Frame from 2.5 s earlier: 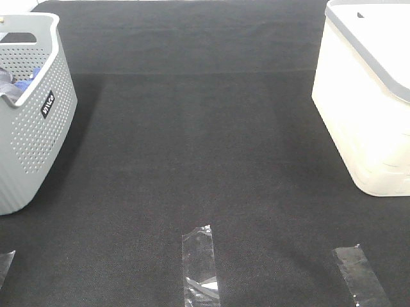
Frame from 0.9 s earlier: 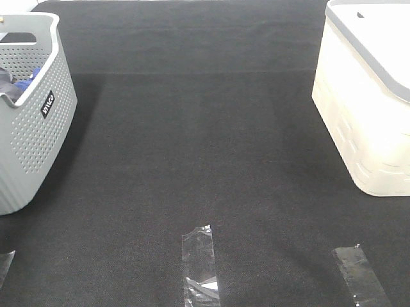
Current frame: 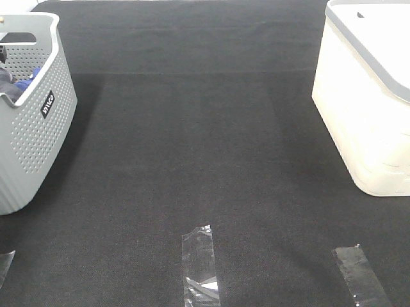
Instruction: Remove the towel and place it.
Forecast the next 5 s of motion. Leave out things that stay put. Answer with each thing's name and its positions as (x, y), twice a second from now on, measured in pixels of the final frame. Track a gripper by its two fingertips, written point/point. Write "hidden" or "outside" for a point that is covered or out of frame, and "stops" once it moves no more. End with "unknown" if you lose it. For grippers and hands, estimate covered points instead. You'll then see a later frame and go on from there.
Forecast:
gray-purple towel: (6, 86) (6, 86) (6, 67) (18, 49) (57, 45) (104, 51) (144, 59) (155, 84) (194, 92) (190, 97) (186, 101)

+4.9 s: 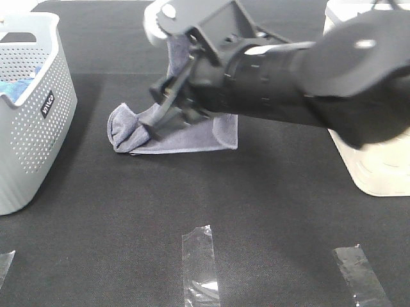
gray-purple towel: (186, 102) (189, 95) (193, 88) (194, 84) (195, 84) (191, 86) (181, 89) (150, 84) (168, 95) (197, 71) (202, 56)
right gripper: (159, 125)/(200, 96) (171, 117)/(211, 95) (182, 109)/(221, 93) (189, 105)/(227, 94) (191, 101)/(226, 93) (187, 106)/(211, 98) (162, 110)/(170, 106) (104, 128)/(109, 125) (201, 132)/(206, 136) outside outside

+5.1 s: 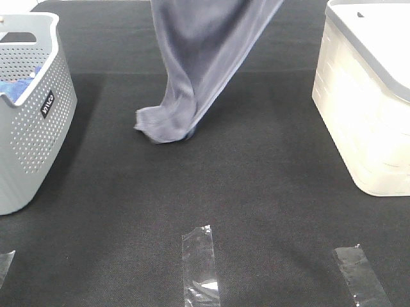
gray-purple towel: (201, 54) (177, 46) (154, 42) (180, 45) (212, 43) (207, 47) (205, 51) (206, 56) (209, 71) (207, 113) (204, 158)
left gripper: outside outside outside outside outside outside outside outside (75, 78)/(84, 77) (70, 163)/(81, 161) (72, 244)/(86, 242)
right gripper: outside outside outside outside outside outside outside outside (297, 16)/(301, 19) (315, 72)/(321, 77) (347, 136)/(354, 143)

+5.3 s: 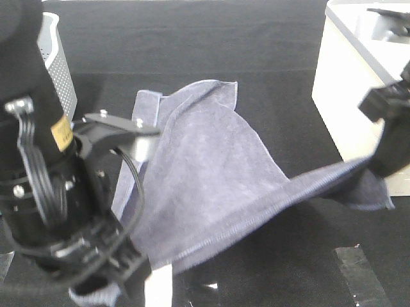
gray-purple towel: (209, 184) (209, 199) (208, 215) (207, 226) (203, 224) (197, 219) stops
left gripper: (81, 294)/(96, 291) outside outside outside outside outside outside outside (39, 159)/(96, 163) (38, 88)/(97, 95) (83, 88)/(137, 100)
right gripper: (370, 168)/(378, 176) (379, 208)/(387, 217) (388, 247)/(395, 257) (394, 281)/(402, 291) (396, 298)/(403, 306) outside (374, 289)/(405, 294) (358, 236)/(396, 245) (332, 139)/(377, 137) (302, 101)/(340, 100) (275, 63)/(310, 63)

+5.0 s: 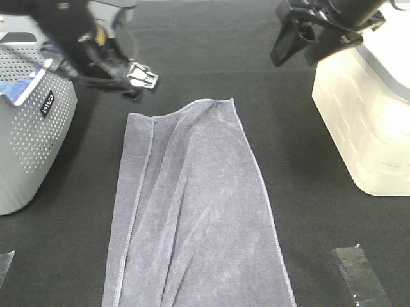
left gripper: (83, 88)/(137, 100) (107, 89)/(147, 103) (104, 98)/(141, 107) (110, 106)/(144, 111) (120, 114)/(149, 119) (128, 121)/(149, 125) (135, 125)/(140, 126) (131, 121)/(135, 123) (126, 118)/(131, 119) (122, 114)/(126, 116) (126, 114)/(131, 114)
right gripper: (275, 63)/(310, 63) (262, 59)/(295, 58) (248, 66)/(278, 66) (243, 68)/(272, 69) (243, 67)/(272, 68) (243, 67)/(272, 68) (243, 67)/(272, 68) (237, 64)/(265, 65) (231, 61)/(258, 61) (226, 59)/(251, 58) (220, 76)/(245, 72)

